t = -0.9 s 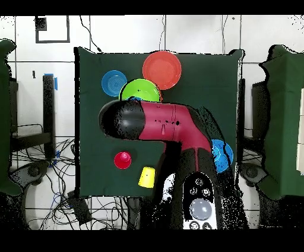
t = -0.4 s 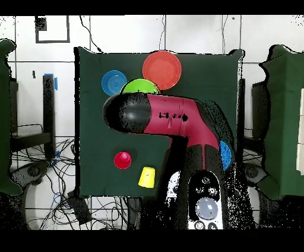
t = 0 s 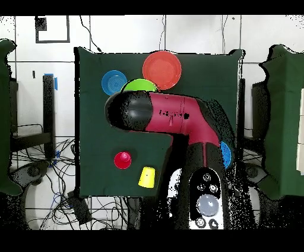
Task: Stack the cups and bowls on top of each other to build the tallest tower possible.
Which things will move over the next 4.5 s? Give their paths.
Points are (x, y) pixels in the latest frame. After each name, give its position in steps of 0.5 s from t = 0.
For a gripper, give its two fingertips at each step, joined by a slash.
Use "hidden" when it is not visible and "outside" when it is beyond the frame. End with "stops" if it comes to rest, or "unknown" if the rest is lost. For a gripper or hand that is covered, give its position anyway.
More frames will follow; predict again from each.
gripper: (146, 112)/(146, 112) (147, 112)/(147, 112) (144, 112)/(144, 112) (144, 108)/(144, 108) (146, 105)/(146, 105) (148, 102)/(148, 102) (151, 100)/(151, 100) (155, 101)/(155, 101) (151, 102)/(151, 102) (145, 99)/(145, 99)

